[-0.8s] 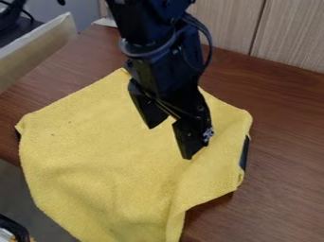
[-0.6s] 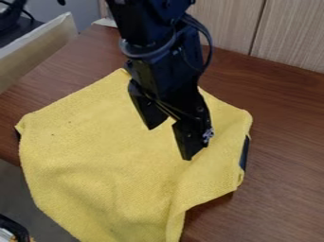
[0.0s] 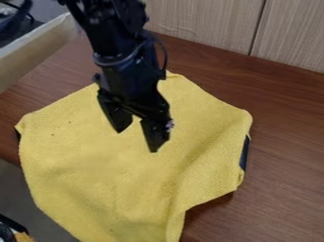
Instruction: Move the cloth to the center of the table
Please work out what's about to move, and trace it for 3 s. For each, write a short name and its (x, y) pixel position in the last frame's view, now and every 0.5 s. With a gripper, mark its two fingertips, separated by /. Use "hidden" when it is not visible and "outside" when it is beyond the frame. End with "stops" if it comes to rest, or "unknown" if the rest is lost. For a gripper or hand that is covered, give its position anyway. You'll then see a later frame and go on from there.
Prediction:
yellow cloth: (129, 154) (131, 153) (142, 151) (155, 144) (170, 135) (186, 126) (195, 120)
black robot gripper: (119, 132)/(153, 151) (120, 137)/(151, 155) (136, 125)/(167, 141) (152, 115)/(183, 130) (168, 106)/(198, 121) (184, 97)/(213, 112) (193, 91)/(222, 106)

